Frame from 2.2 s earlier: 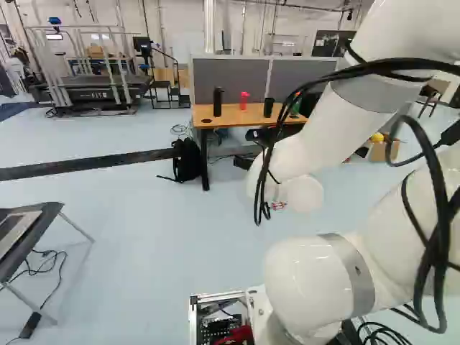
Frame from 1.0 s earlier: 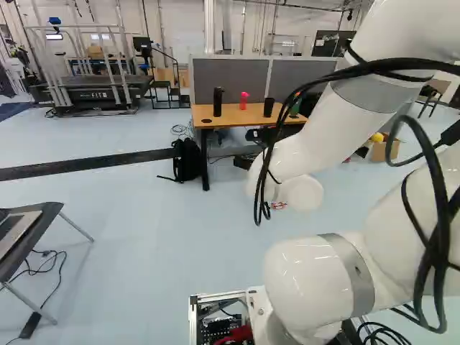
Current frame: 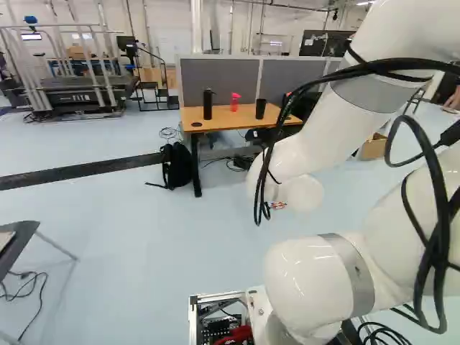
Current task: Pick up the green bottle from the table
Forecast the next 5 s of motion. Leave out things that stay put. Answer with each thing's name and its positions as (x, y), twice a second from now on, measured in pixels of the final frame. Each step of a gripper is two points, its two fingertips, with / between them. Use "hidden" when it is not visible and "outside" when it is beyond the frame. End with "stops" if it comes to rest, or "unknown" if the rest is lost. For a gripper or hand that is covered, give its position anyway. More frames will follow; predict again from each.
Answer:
green bottle with orange cap: (286, 106) (259, 106) (230, 107) (216, 112) (211, 117) (214, 124) (222, 131) (233, 139) (243, 149) (248, 154) (248, 155)

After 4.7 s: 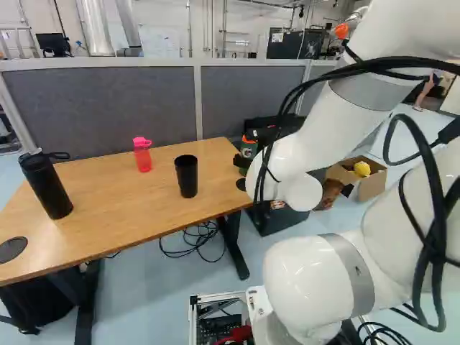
robot's right gripper: (235, 153)/(266, 152) (234, 150)/(264, 149) (233, 147)/(263, 147) (232, 150)/(260, 149) (231, 152)/(259, 151) (233, 152)/(254, 151) (237, 152)/(250, 151) (238, 147)/(251, 147) (239, 144)/(252, 143) (240, 144)/(253, 144) (241, 148)/(255, 148)

